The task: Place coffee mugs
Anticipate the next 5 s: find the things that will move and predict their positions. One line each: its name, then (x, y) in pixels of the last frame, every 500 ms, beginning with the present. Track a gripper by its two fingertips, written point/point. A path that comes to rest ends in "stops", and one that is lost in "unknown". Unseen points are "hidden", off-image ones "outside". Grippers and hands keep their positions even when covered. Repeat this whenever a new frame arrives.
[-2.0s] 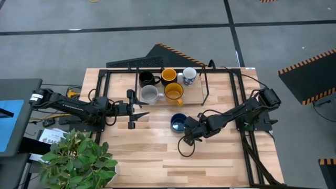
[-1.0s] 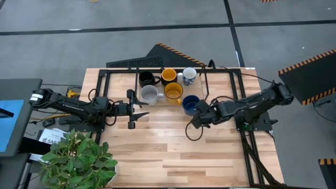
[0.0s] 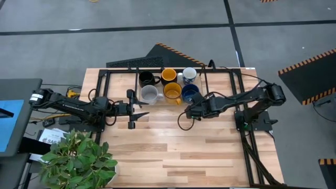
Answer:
robot's left gripper: (149, 105)/(149, 112) (149, 105)/(149, 112) (149, 105)/(150, 113) (150, 105)/(150, 113) (148, 104)/(148, 104) (142, 108)/(142, 108) (134, 113)/(134, 113) (131, 120)/(131, 120) stops
robot's right gripper: (195, 101)/(197, 100) (193, 103)/(199, 98) (195, 102)/(201, 96) (192, 110)/(196, 102) (188, 108)/(191, 100) (188, 108)/(191, 100) (188, 108)/(191, 100) (188, 109)/(191, 101) (200, 104)/(201, 101) (205, 104)/(205, 104) (207, 107)/(207, 107)

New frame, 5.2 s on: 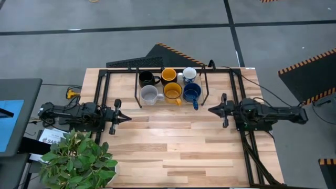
robot's right gripper: (208, 110)/(208, 109) (208, 116)/(208, 116) (208, 115)/(208, 114) (211, 112)/(210, 111) (210, 115)/(210, 114) stops

